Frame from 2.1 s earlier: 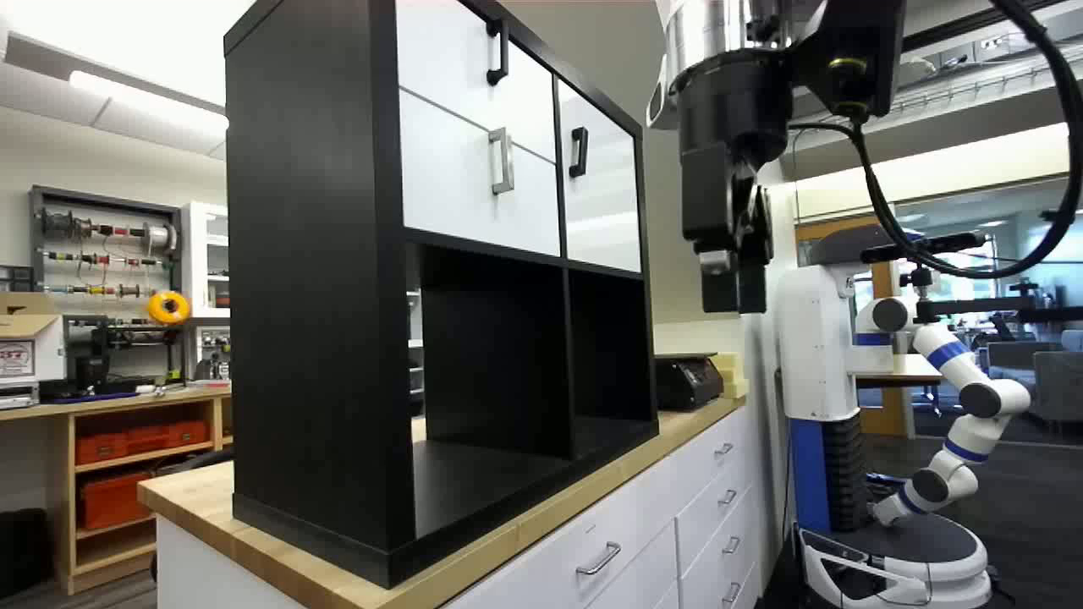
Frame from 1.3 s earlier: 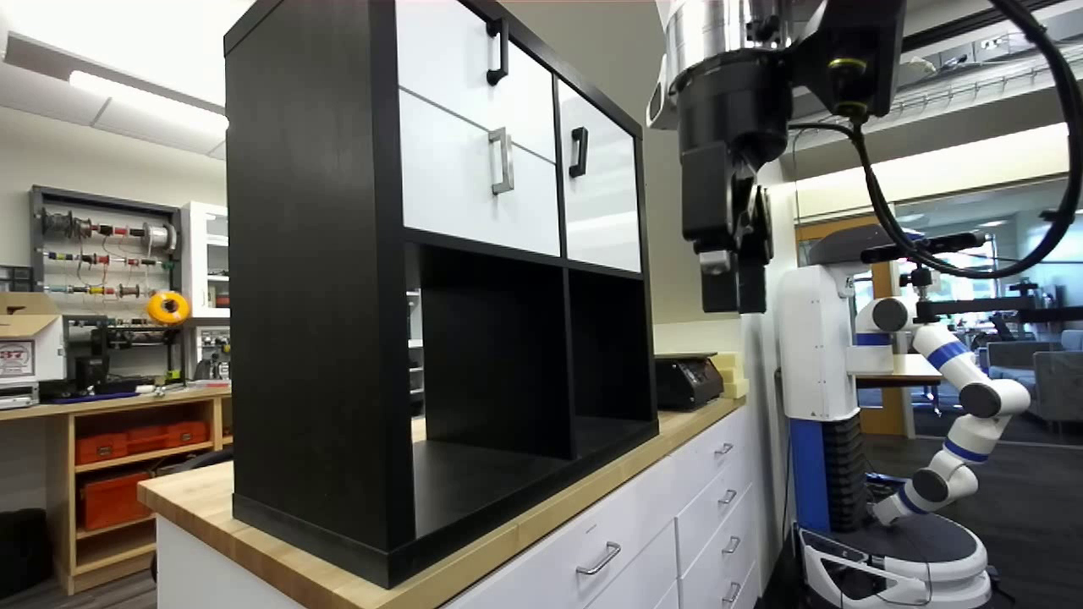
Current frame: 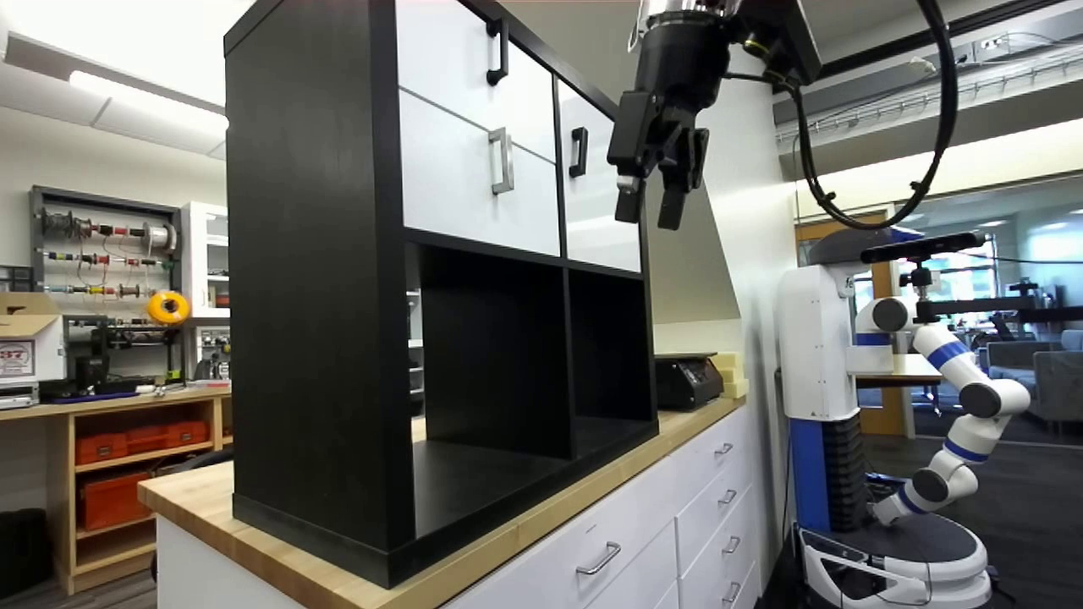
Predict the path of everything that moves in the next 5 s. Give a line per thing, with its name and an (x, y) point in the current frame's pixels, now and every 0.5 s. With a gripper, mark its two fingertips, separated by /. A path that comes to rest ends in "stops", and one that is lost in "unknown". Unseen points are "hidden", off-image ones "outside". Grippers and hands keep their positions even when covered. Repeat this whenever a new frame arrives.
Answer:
gripper: (665, 230)/(627, 225) (621, 207)/(579, 195) (602, 192)/(561, 178) (601, 191)/(560, 177) (598, 194)/(558, 181) (570, 170)/(528, 154) (561, 125)/(517, 106) (563, 126)/(521, 109) (563, 131)/(520, 114) (561, 137)/(519, 122) (556, 153)/(514, 140)

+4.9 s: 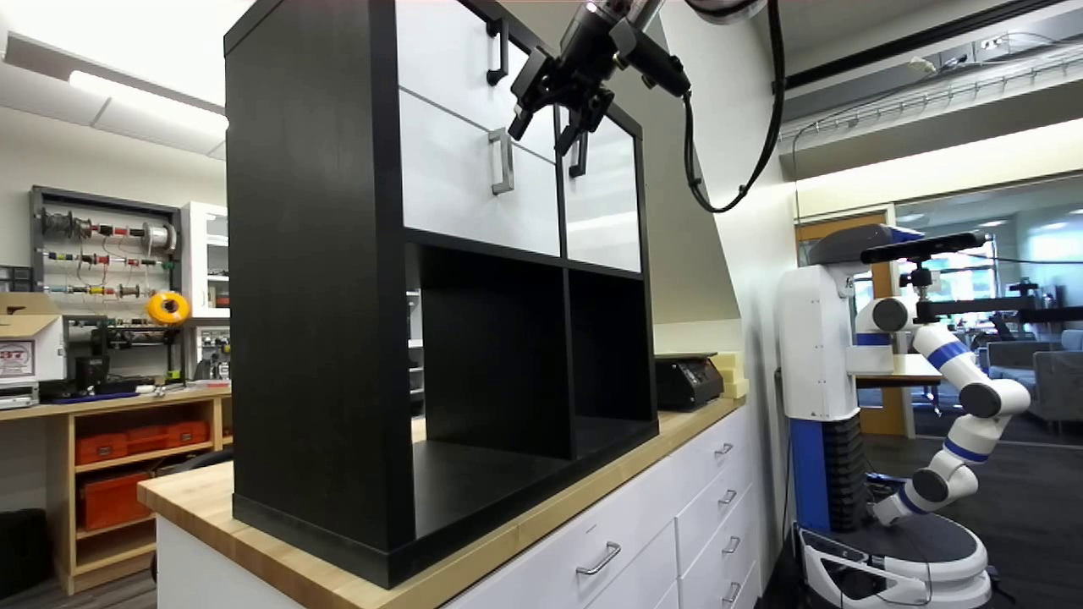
white drawer with silver handle: (481, 174) (481, 174) (481, 174) (481, 174) (481, 174) (481, 174) (482, 173) (490, 170) (504, 163) (520, 156) (536, 148)
gripper: (557, 152)/(515, 139) (550, 146)/(508, 132) (545, 153)/(502, 139) (543, 174)/(501, 163) (527, 180)/(500, 173) (509, 163)/(503, 161) (511, 162)/(505, 160) (526, 156)/(520, 153) (553, 145)/(546, 143) (579, 136)/(573, 133) (607, 122)/(601, 119)

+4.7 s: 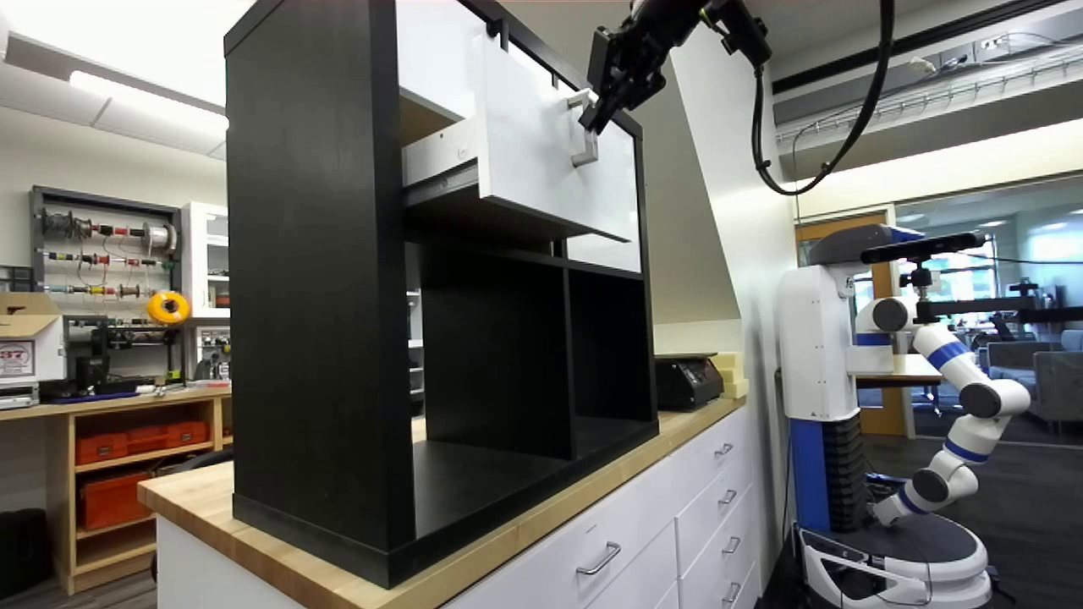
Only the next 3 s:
white drawer with silver handle: (526, 152) (544, 144) (557, 140) stops
gripper: (592, 130)/(586, 127) (622, 115)/(616, 111) (649, 107)/(643, 103) (662, 110)/(657, 105) (673, 102)/(661, 91) (702, 81)/(673, 54) (724, 87)/(689, 52)

